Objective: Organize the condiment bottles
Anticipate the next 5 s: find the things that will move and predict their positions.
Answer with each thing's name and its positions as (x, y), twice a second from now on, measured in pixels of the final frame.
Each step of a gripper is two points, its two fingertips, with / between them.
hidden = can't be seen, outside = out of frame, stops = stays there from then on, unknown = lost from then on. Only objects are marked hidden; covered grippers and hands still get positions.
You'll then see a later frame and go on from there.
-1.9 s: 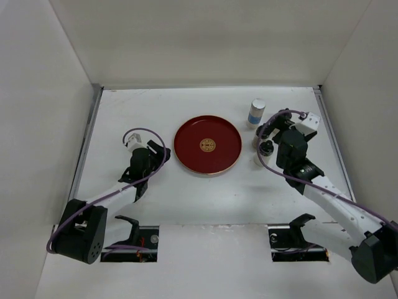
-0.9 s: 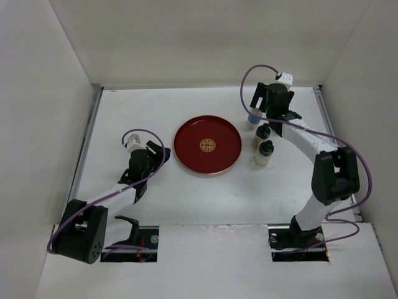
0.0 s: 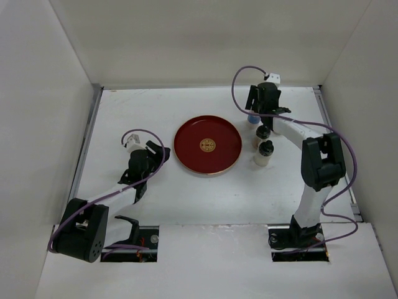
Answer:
silver-capped bottle with blue label: (256, 113) (239, 113) (196, 117) (195, 122) stops
black-capped tan spice bottle: (261, 136) (261, 136) (261, 136) (261, 136) (261, 136) (261, 136) (261, 136) (257, 134) (231, 120) (214, 122) (214, 123)
robot's right gripper: (250, 102)/(266, 105) (237, 95)/(251, 97) (189, 108)/(202, 105) (184, 114)/(203, 110) (253, 102)/(274, 107) (253, 126)/(273, 130) (254, 120)/(272, 125) (256, 129)/(272, 133) (243, 107)/(259, 108) (208, 116)/(222, 114) (206, 118)/(223, 116)

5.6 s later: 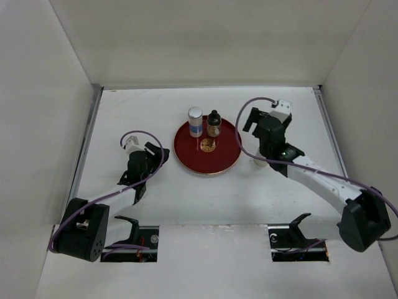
black-capped white spice bottle: (264, 153) (255, 149) (244, 145) (207, 140) (197, 144) (190, 147) stops
black-capped white spice bottle: hidden hidden (282, 121) (282, 121) (282, 121) hidden (282, 121) (269, 127) (240, 138) (224, 146) (224, 146)
robot's right gripper: (249, 118)/(270, 124) (259, 144)/(277, 150) (247, 140)/(262, 142) (191, 142)/(205, 139) (185, 141)/(204, 137) (271, 107)/(289, 116) (273, 111)/(291, 118) (277, 113)/(290, 119) (232, 120)/(246, 122) (211, 138)/(231, 135) (247, 125)/(267, 131)

